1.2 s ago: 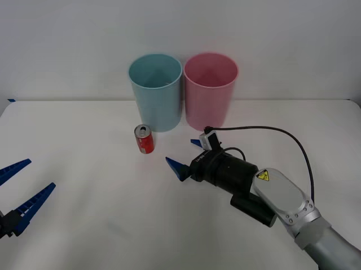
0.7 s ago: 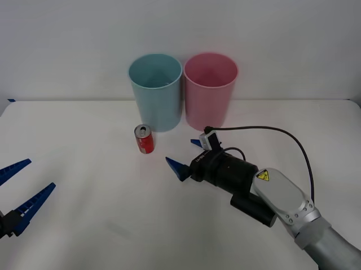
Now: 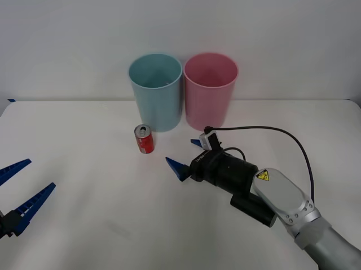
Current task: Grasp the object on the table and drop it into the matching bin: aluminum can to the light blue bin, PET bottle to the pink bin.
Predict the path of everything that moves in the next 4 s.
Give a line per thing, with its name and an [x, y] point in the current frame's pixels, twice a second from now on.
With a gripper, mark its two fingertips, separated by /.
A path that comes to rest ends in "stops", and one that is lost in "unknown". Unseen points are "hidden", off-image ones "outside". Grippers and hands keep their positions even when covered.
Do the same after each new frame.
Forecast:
robot's right gripper: [168, 158]/[191, 142] [168, 158]/[191, 142] [167, 158]/[190, 142] [171, 153]/[194, 138] [187, 164]/[211, 147] [214, 177]/[236, 158] [249, 189]/[271, 167] [284, 194]/[306, 174] [313, 207]/[336, 185]

